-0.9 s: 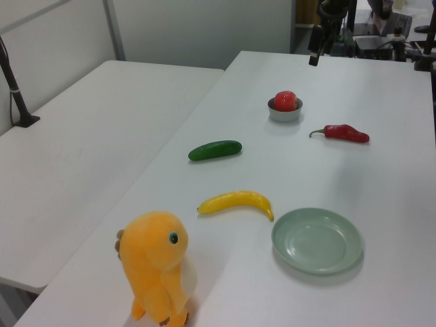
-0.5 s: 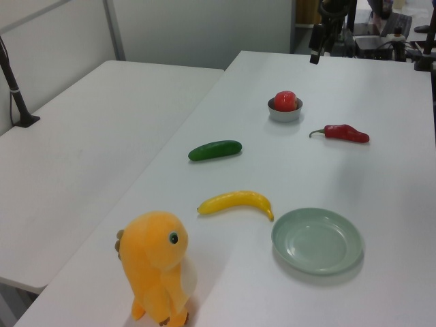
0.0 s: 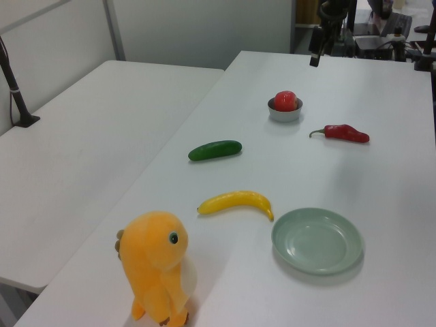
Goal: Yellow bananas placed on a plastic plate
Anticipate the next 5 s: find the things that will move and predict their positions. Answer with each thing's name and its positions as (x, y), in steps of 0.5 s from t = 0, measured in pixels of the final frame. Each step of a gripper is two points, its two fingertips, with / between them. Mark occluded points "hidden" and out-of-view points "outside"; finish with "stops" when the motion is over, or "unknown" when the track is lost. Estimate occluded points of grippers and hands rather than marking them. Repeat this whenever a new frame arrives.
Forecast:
yellow banana: (236, 200) (236, 200) (236, 200) (236, 200) (236, 200) (237, 201) (231, 169) (263, 167) (294, 183) (303, 221) (314, 230)
gripper: (327, 55)/(314, 66) (301, 94)/(291, 108) (271, 136)/(259, 150) (255, 175)/(245, 191) (259, 191)/(252, 210) (254, 203)/(252, 209) (245, 177)/(243, 182) (271, 160)/(270, 164) (309, 185)/(309, 191) (317, 203)/(321, 220) (316, 190)/(321, 216)

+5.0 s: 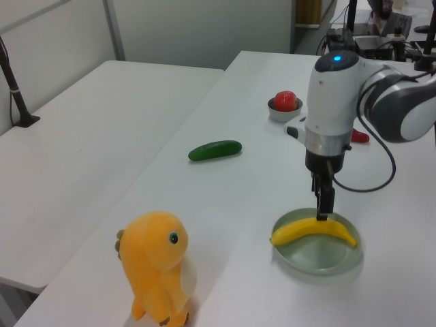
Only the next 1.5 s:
gripper: (316, 192)/(321, 219) (320, 115)/(314, 136) (321, 54)/(304, 68) (330, 55)/(315, 69)

